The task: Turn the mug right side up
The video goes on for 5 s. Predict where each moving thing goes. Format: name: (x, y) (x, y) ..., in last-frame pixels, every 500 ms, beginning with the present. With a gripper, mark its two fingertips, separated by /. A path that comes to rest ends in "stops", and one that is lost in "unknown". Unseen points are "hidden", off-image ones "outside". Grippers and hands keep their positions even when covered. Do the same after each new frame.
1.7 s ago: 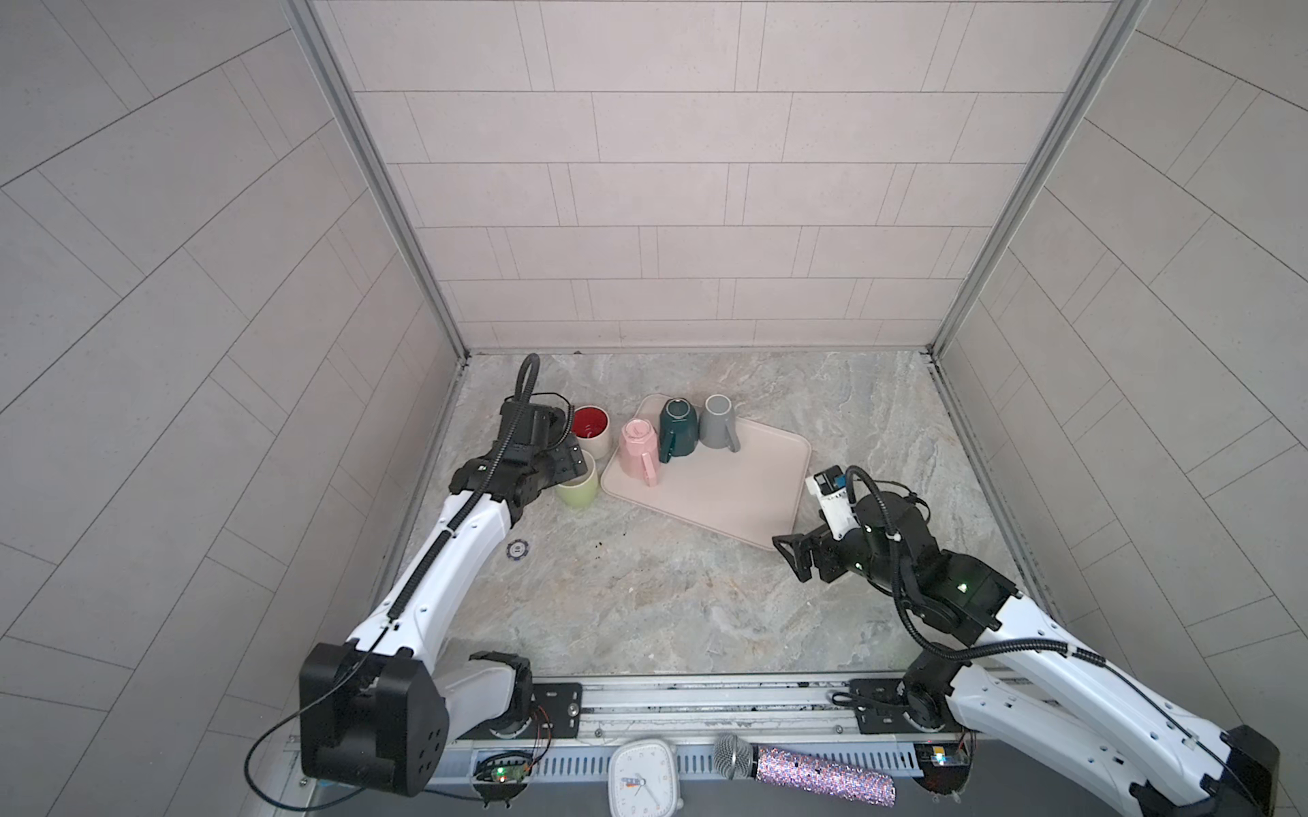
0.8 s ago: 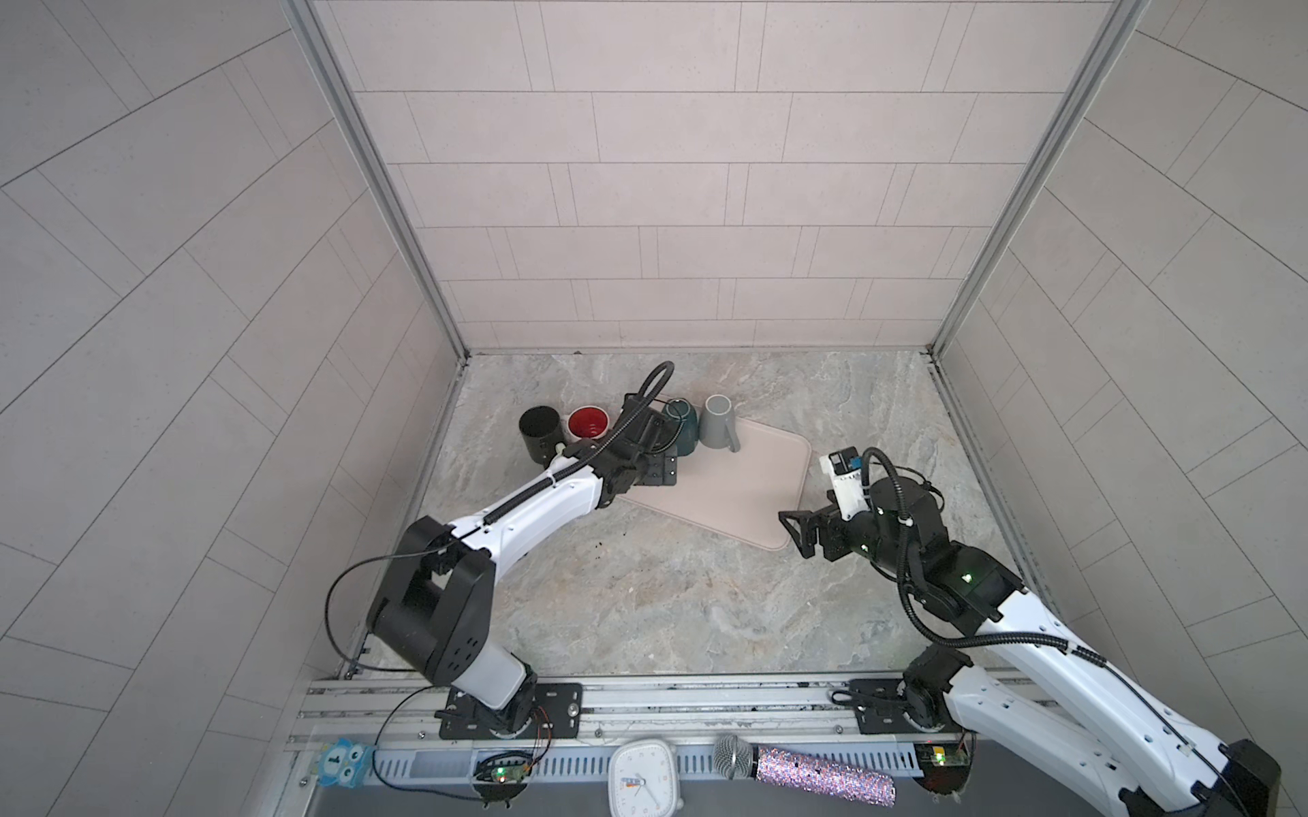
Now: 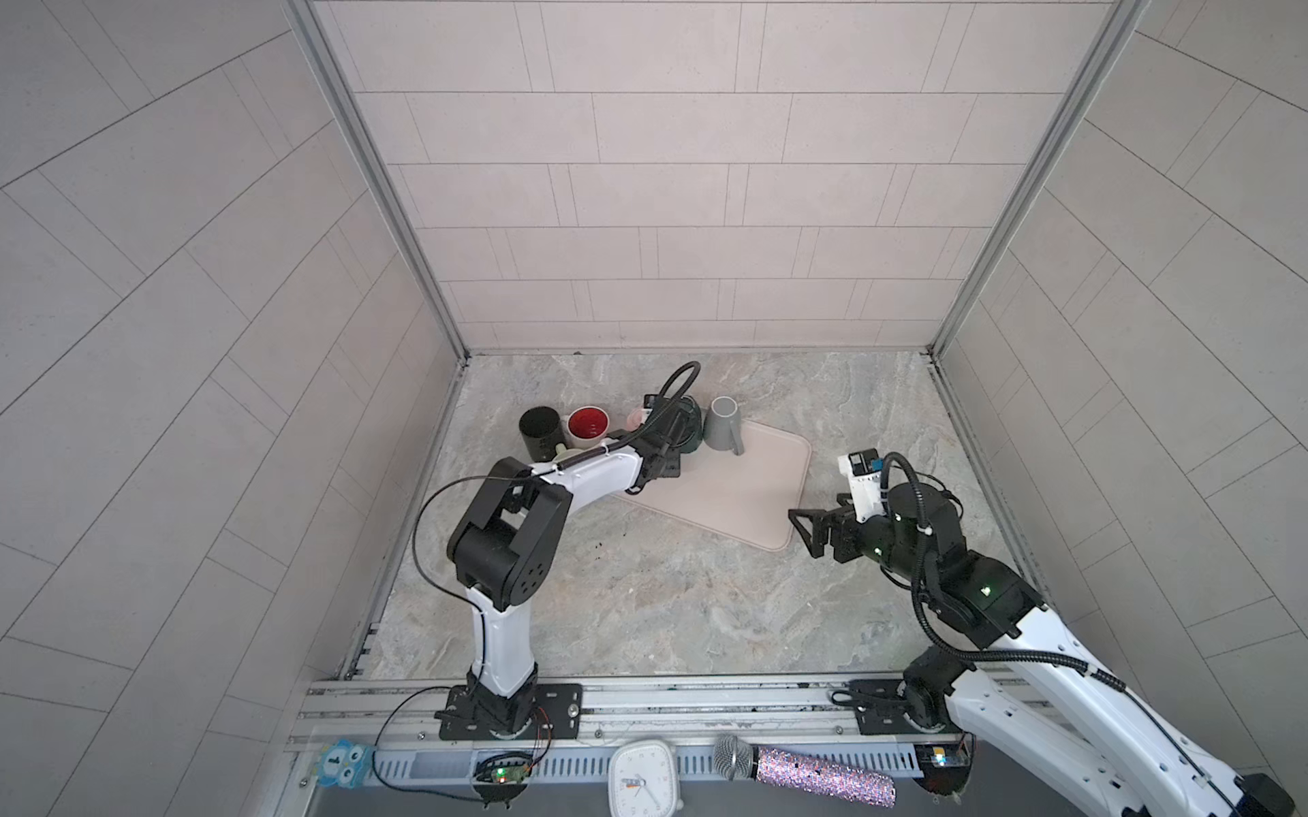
pink mug: (646, 437) (646, 437) hidden hidden (656, 439) (674, 433) (701, 422) (715, 408) (725, 399) (734, 397) (737, 398)
left gripper: (676, 472)/(652, 460) (670, 465)/(649, 456) (662, 460)/(648, 453) (661, 456)/(651, 452) (660, 460)/(654, 455) (669, 460)/(665, 454) (692, 450)/(690, 443) (710, 440)/(708, 432) (722, 433)/(720, 426) (731, 429)/(729, 423) (734, 430)/(732, 424)
right gripper: (787, 511)/(815, 556) (787, 524)/(814, 565) (783, 529)/(811, 570) (783, 534)/(810, 575) (778, 540)/(807, 581) (769, 534)/(801, 575) (751, 502)/(786, 543) (733, 462)/(770, 505) (729, 438)/(763, 480) (730, 429)/(762, 468) (731, 430)/(762, 468)

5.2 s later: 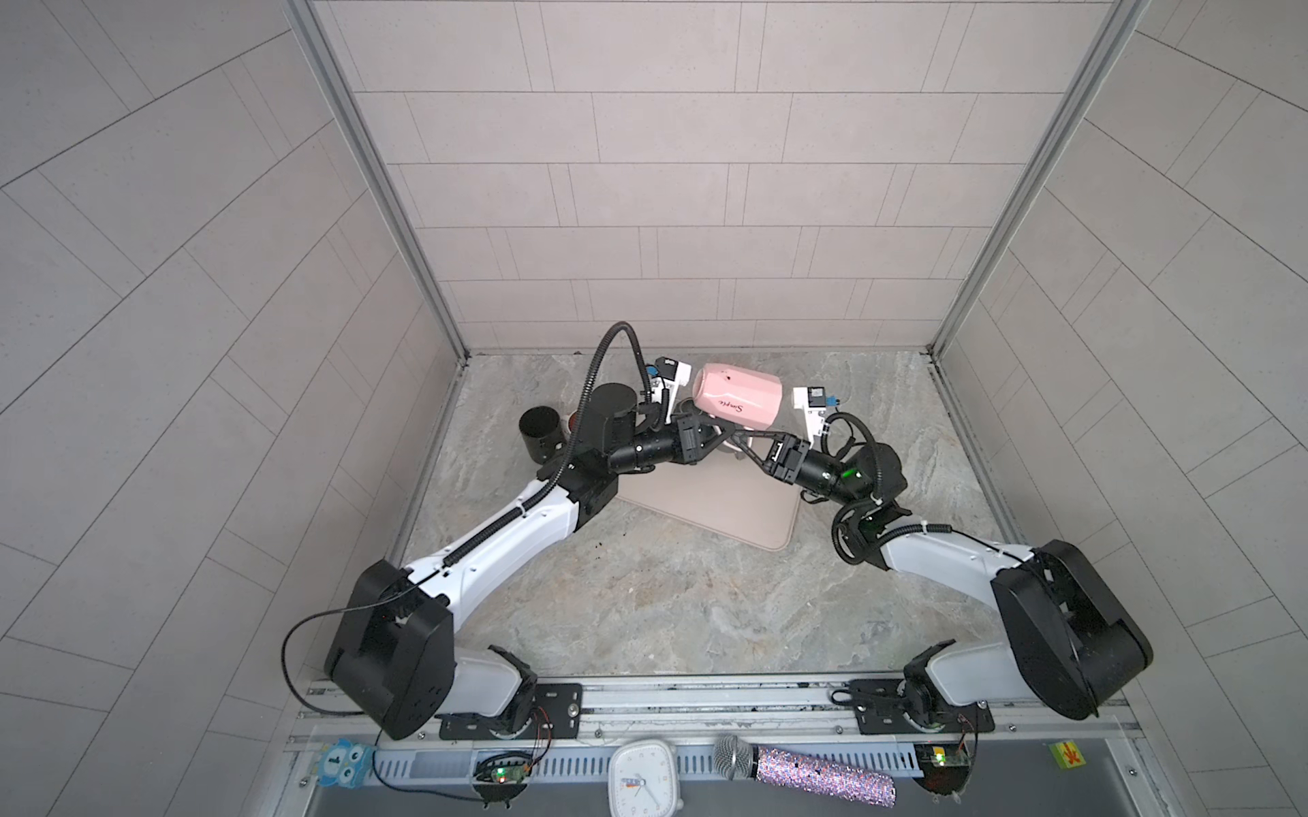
pink mug: (738, 398) (732, 404) (738, 408) (757, 415) (785, 417) (809, 425) (864, 423) (875, 424) (868, 414) stops
left gripper: (736, 431)/(734, 425) (752, 439)/(748, 429) (758, 439)/(752, 427) (752, 441)/(746, 428) (746, 445)/(740, 433) (742, 451)/(736, 435) (697, 486)/(705, 460) (687, 513)/(697, 483) (679, 522)/(689, 489) (670, 529)/(681, 493) (670, 531)/(681, 494)
right gripper: (732, 431)/(762, 468) (736, 437)/(748, 455) (744, 441)/(748, 449) (757, 446)/(761, 453) (781, 447)/(783, 453) (801, 453)/(805, 460) (854, 451)/(856, 460) (856, 447)/(859, 455) (847, 430)/(852, 438) (841, 425)/(850, 436) (838, 417)/(850, 439)

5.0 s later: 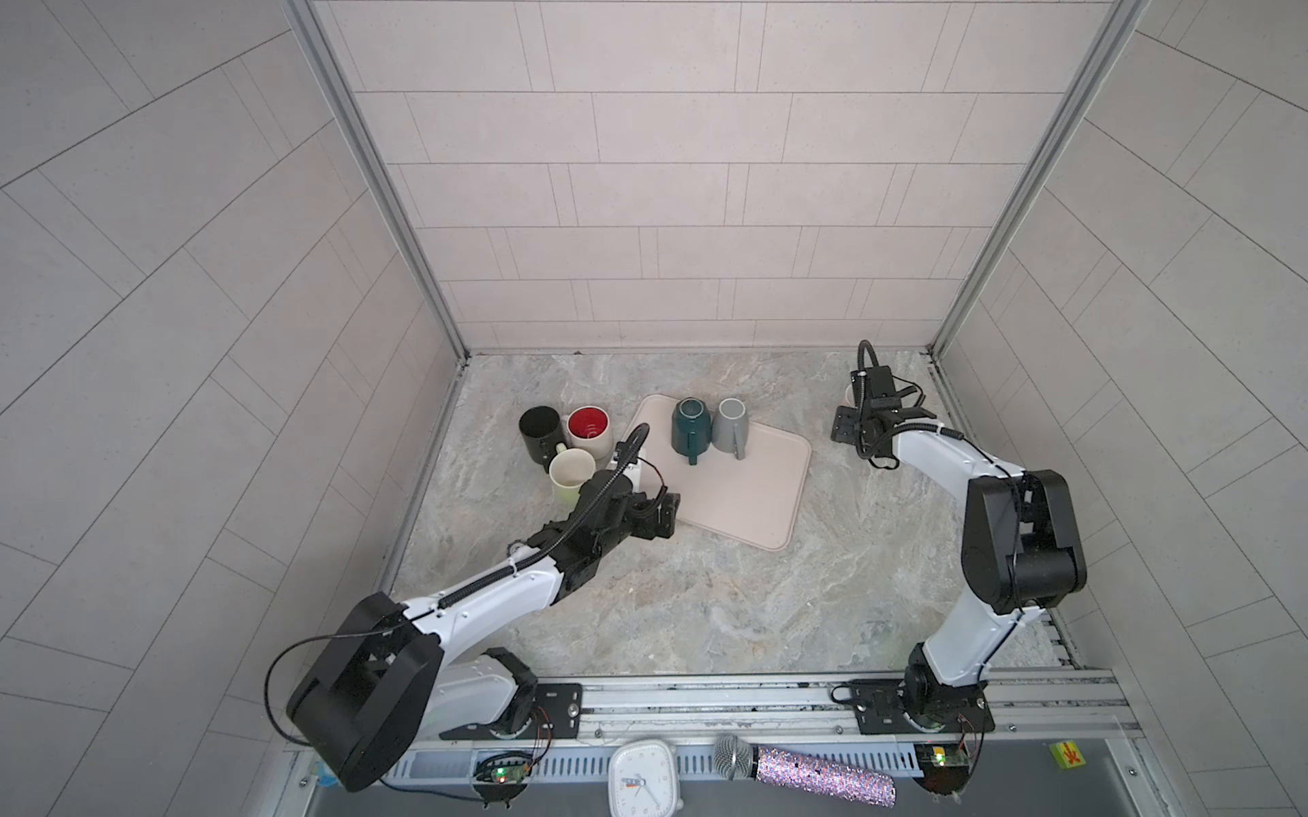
left gripper: (670, 531)/(681, 494) (674, 524)/(684, 490) (698, 487)/(704, 456) (710, 480)/(711, 450) (711, 475)/(697, 455) (707, 465)/(687, 453) (701, 462)/(682, 453) stops
right gripper: (838, 417)/(850, 439) (854, 412)/(850, 441) (847, 461)/(854, 495) (841, 494)/(858, 538) (844, 502)/(858, 547) (850, 505)/(860, 548) (850, 509)/(859, 551) (846, 513)/(856, 554) stops

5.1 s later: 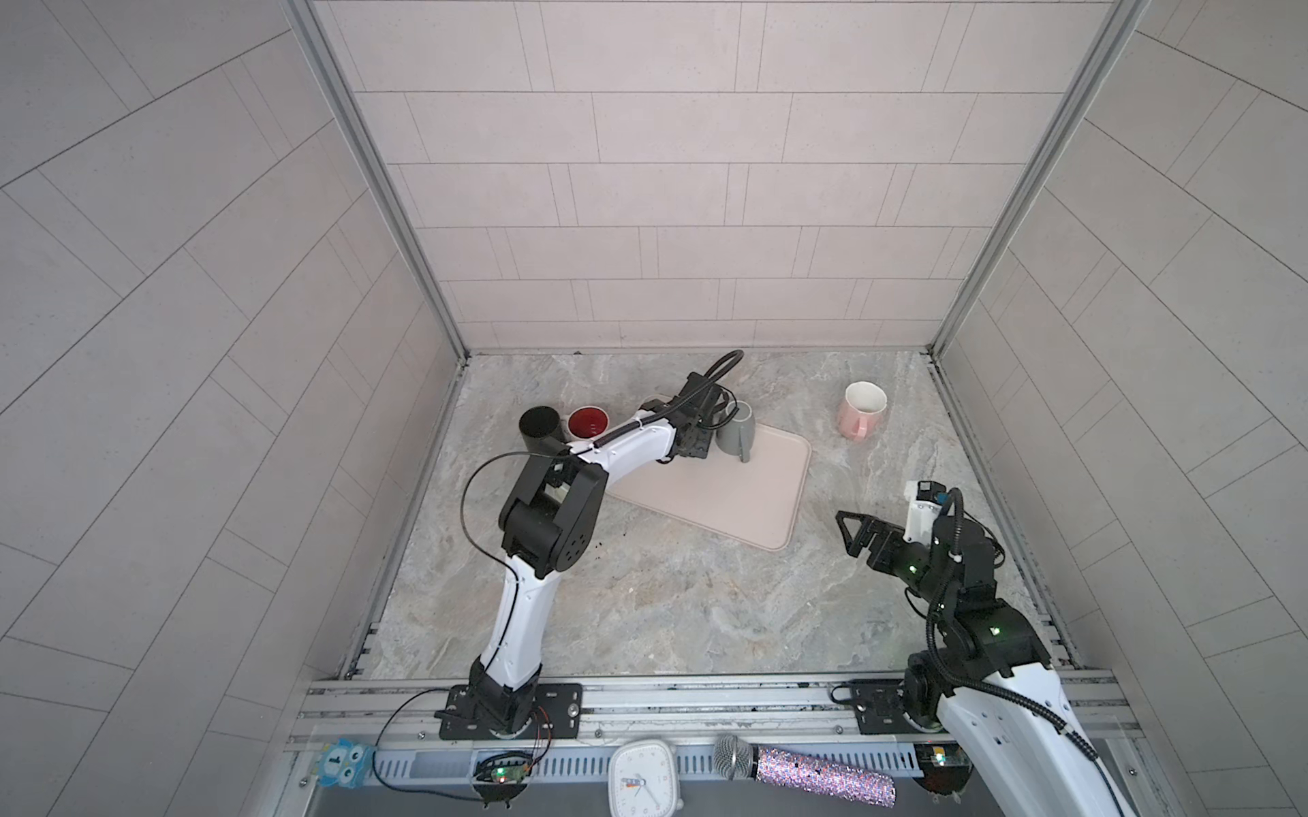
dark teal mug: hidden (699, 441) (717, 427) (727, 419) (744, 416) (764, 416) stops
left gripper: (693, 455)/(687, 451) (691, 470)/(687, 464) (711, 462)/(709, 453) (723, 453)/(721, 445) (742, 446)/(740, 438) (759, 443)/(757, 437) stops
right gripper: (836, 513)/(850, 554) (813, 509)/(838, 549) (793, 507)/(822, 549) (774, 489)/(803, 530) (763, 468)/(794, 511) (757, 460)/(792, 507) stops

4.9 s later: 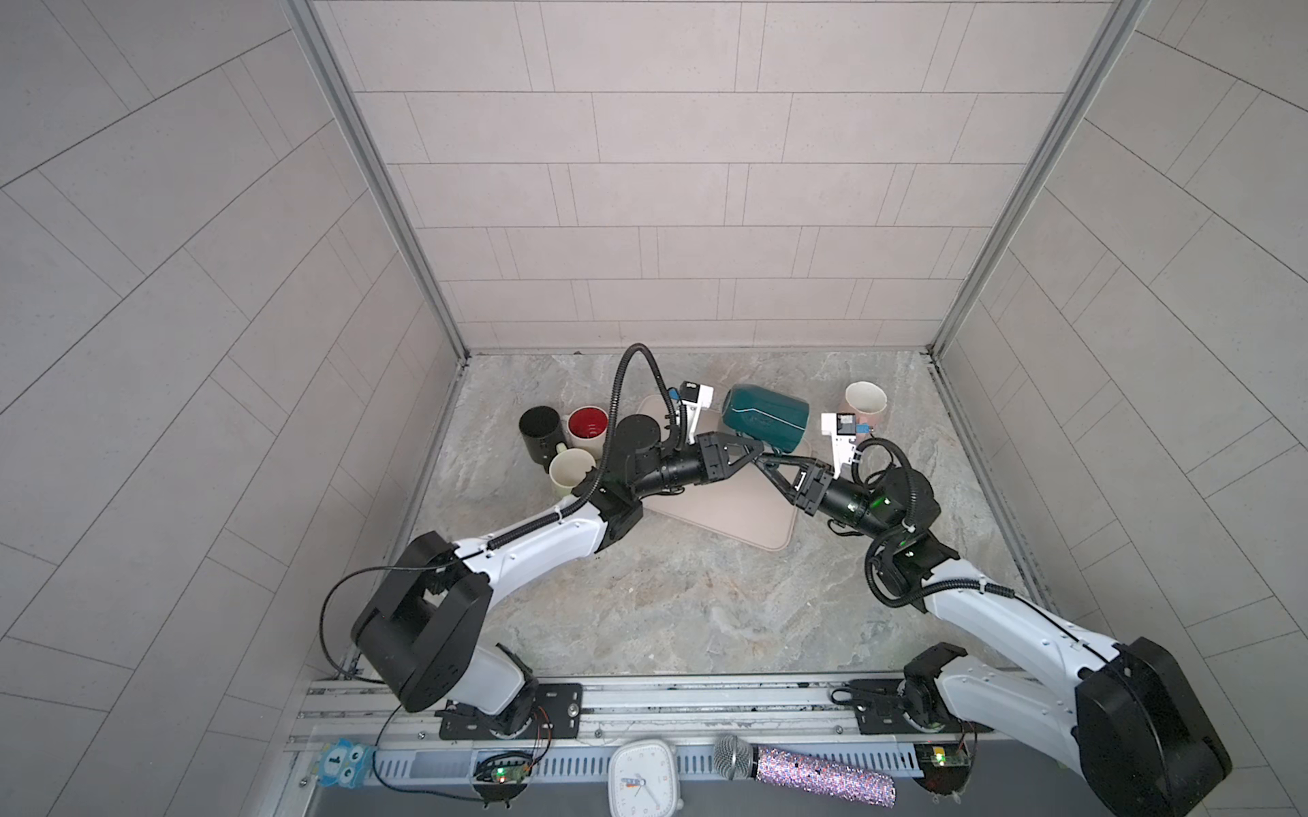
dark teal mug: (764, 419) (764, 421) (758, 423) (756, 423) (758, 420) (760, 417) (755, 417) (756, 423) (761, 428) (770, 448) (768, 490)
right gripper: (756, 455)/(789, 502) (756, 455)/(789, 502) (758, 455)/(791, 502) (764, 453)/(795, 496) (764, 451)/(795, 494) (765, 447)/(793, 488) (768, 444)/(789, 481) (771, 450)/(785, 478) (775, 456)/(785, 472) (783, 467)/(787, 477) (789, 480)/(795, 492)

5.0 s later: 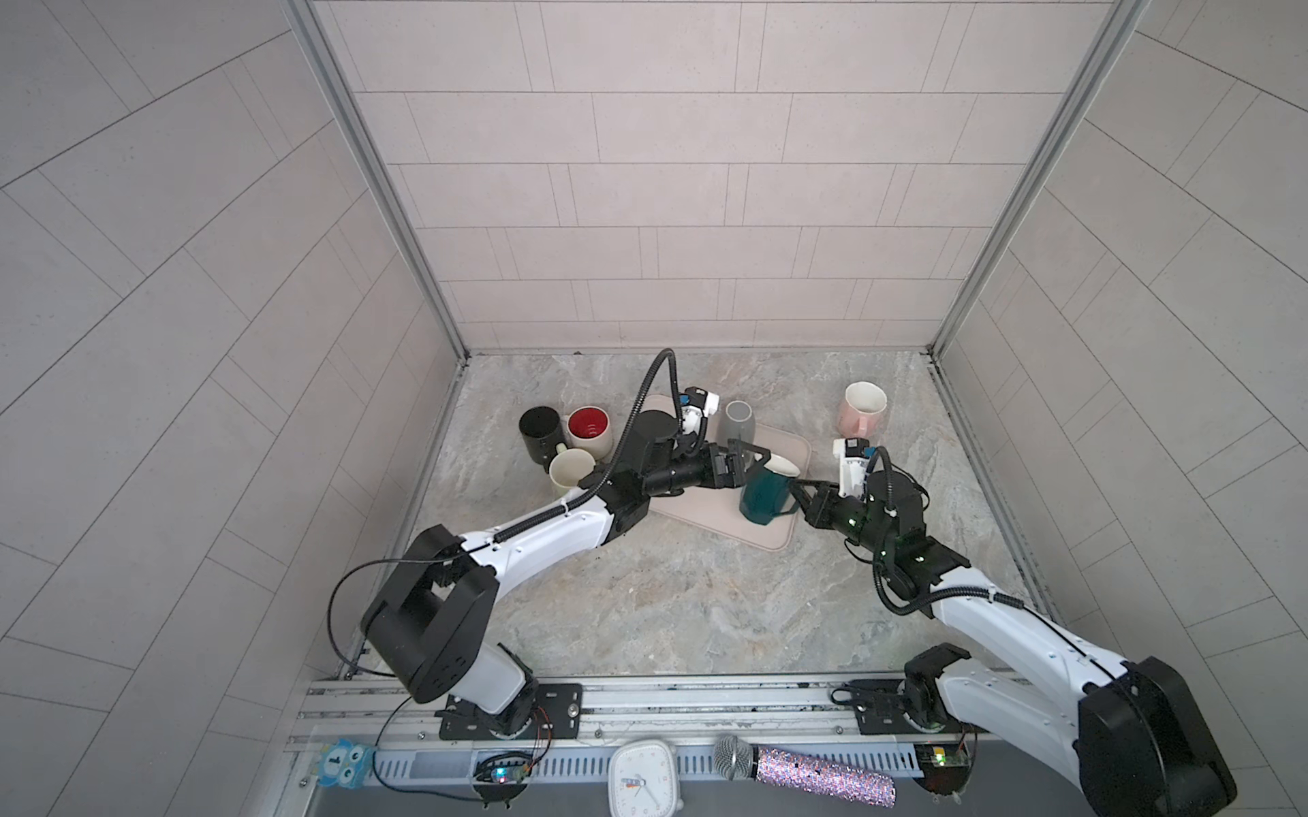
dark teal mug: (768, 490) (785, 486) (816, 487) (858, 492) (853, 477) (848, 462) (844, 449) stops
left gripper: (771, 460)/(766, 447) (771, 461)/(766, 449) (769, 464)/(765, 452) (766, 468)/(762, 458) (758, 463)/(754, 454) (750, 459)/(746, 450) (744, 455)/(740, 447) stops
right gripper: (789, 480)/(795, 492) (802, 476)/(807, 488) (831, 482)/(835, 494) (871, 496)/(875, 507) (859, 488)/(864, 496) (847, 480)/(854, 486) (836, 474)/(848, 478) (830, 478)/(854, 480) (836, 478)/(864, 482) (849, 458)/(856, 491) (854, 467)/(855, 513)

